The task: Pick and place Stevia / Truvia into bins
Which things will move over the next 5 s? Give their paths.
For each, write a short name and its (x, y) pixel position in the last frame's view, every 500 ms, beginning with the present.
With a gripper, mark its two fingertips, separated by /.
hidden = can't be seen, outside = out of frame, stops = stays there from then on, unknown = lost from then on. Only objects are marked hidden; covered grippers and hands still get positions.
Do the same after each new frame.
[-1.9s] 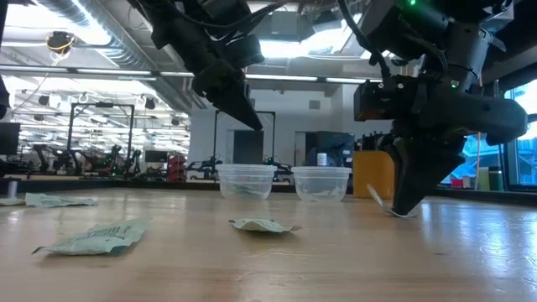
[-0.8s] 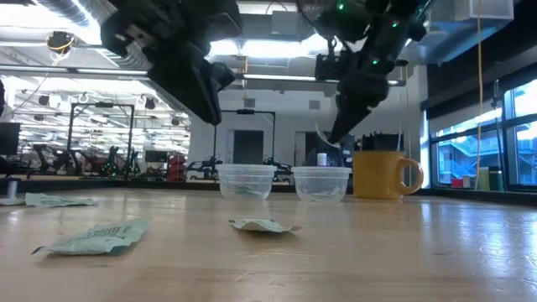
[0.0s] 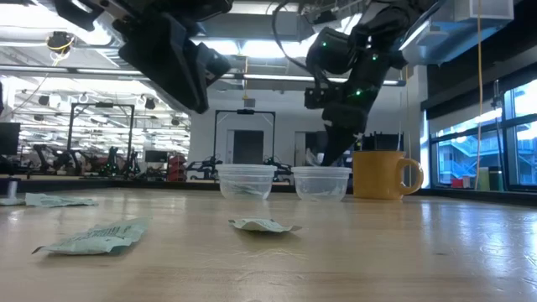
green sweetener packet: (317, 162) (315, 164) (316, 178) (318, 187) stops
green sweetener packet: (60, 200) (60, 200) (60, 200) (60, 200) (61, 200) (67, 200) (71, 200) (71, 195) (185, 104) (227, 131) (244, 156)
robot's left gripper: (202, 111)/(195, 108) (188, 122)/(181, 119) (161, 135)/(156, 133) (139, 124)/(136, 122) (114, 169)/(110, 167) (94, 192)/(87, 190) (92, 212)/(87, 213) (101, 194)/(100, 194) (198, 117)/(198, 117) (237, 128)/(237, 128) (247, 159)/(247, 159)
robot's right gripper: (322, 167)/(323, 167) (320, 170)/(320, 170) (321, 170)/(321, 170) (319, 163)/(321, 162) (318, 161)/(320, 161) (318, 161)/(320, 161) (318, 161)/(320, 161) (312, 149)/(314, 149) (335, 105)/(335, 108) (417, 126)/(410, 133) (505, 145)/(492, 154)

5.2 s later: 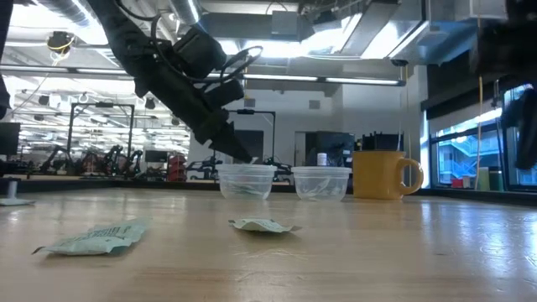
green sweetener packet: (248, 165) (247, 173) (246, 180) (246, 185) stops
robot's left gripper: (249, 160)/(249, 160) (253, 135)/(253, 135) (168, 96)/(164, 93) (48, 137)/(38, 135) (24, 177)/(5, 179) (14, 189)/(1, 191) outside outside (11, 189)/(11, 189) (18, 190)/(3, 193) outside
robot's right gripper: outside/(526, 172) outside outside outside/(535, 200) outside/(530, 198) (535, 194)/(528, 197) (532, 193)/(524, 196) stops

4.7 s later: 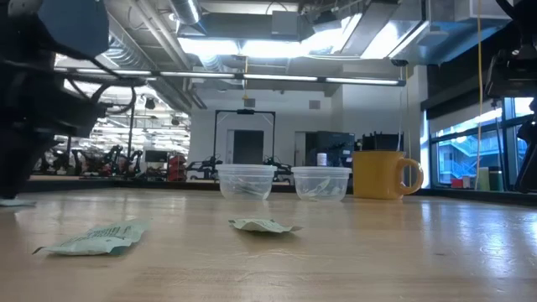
green sweetener packet: (12, 203) (14, 195) (114, 156) (220, 143) (247, 165) (248, 184) stops
green sweetener packet: hidden hidden hidden hidden hidden hidden hidden hidden hidden (409, 144) (384, 154)
robot's left gripper: (3, 199)/outside outside (105, 153)/(105, 153) (232, 134)/(232, 134) (235, 171)/(236, 171) (248, 131)/(249, 131) (253, 122)/(253, 122) (253, 122)/(253, 122) (253, 122)/(253, 122) (244, 90)/(242, 88) (209, 63)/(201, 60)
robot's right gripper: (531, 192)/(524, 195) (532, 192)/(524, 195) (532, 193)/(524, 196) (532, 193)/(524, 196) (535, 194)/(527, 197) outside outside outside outside (476, 157)/(475, 157) (339, 132)/(339, 132)

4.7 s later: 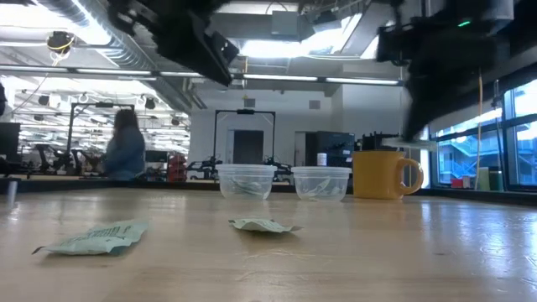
green sweetener packet: (409, 144) (366, 160) (323, 175) (321, 186) (321, 190) stops
green sweetener packet: (97, 238) (97, 238) (97, 238) (97, 238) (98, 238) (112, 236) (129, 226) (172, 171) (235, 113) (236, 144) (237, 174)
robot's left gripper: (229, 84)/(224, 81) (203, 60)/(196, 57) (195, 59)/(182, 54) (182, 121)/(156, 117) (148, 219)/(119, 219) (152, 239)/(130, 242) (139, 245)/(138, 245) (173, 151)/(173, 151) (238, 115)/(238, 115) (234, 154)/(234, 154) (237, 151)/(238, 152)
robot's right gripper: (407, 142)/(407, 142) (322, 142)/(322, 142) (320, 180)/(320, 180) (305, 168)/(308, 167) (295, 157)/(299, 156) (299, 160)/(302, 159) (301, 162)/(302, 164) (321, 156)/(312, 156) (313, 122)/(302, 122) (319, 99)/(306, 101) (312, 149)/(296, 146)

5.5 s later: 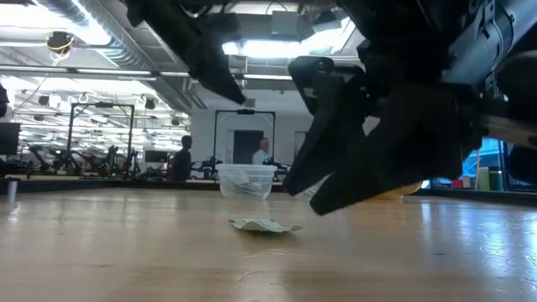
green sweetener packet: (263, 226) (258, 224) (255, 224) (252, 223) (250, 222) (249, 221) (249, 221) (249, 221) (249, 221) (249, 221) (245, 219)
robot's left gripper: (242, 104)/(243, 104) (240, 78)/(241, 76) (240, 78)/(241, 76) (235, 80)/(235, 78) (234, 81)/(234, 79) (233, 82)/(232, 80) (231, 84)/(231, 81) (226, 88)/(226, 86) stops
robot's right gripper: (312, 209)/(287, 190) (296, 234)/(277, 213) (285, 236)/(281, 232) (285, 237)/(285, 237) (332, 255)/(332, 255) (318, 143)/(311, 143) (296, 134)/(273, 128) (276, 209)/(257, 184) (284, 212)/(262, 186) (271, 246)/(252, 217) (273, 248)/(264, 235)

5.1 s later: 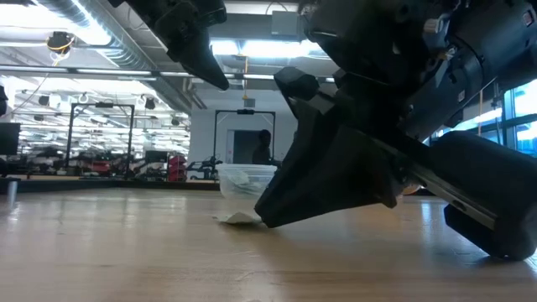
green sweetener packet: (244, 218) (253, 218) (271, 149) (276, 173) (281, 197) (284, 211) stops
robot's left gripper: (226, 88)/(225, 86) (226, 88)/(225, 86) (222, 91)/(222, 89) (203, 99)/(201, 97) (192, 89)/(184, 85) (198, 88)/(191, 84) stops
robot's right gripper: (272, 248)/(266, 238) (274, 231)/(274, 231) (270, 110)/(270, 110) (306, 78)/(306, 78) (291, 106)/(289, 106) (299, 104)/(292, 104) (299, 68)/(289, 71) (286, 176)/(276, 167) (289, 208)/(281, 195) (288, 209)/(280, 197) (283, 206)/(277, 195)

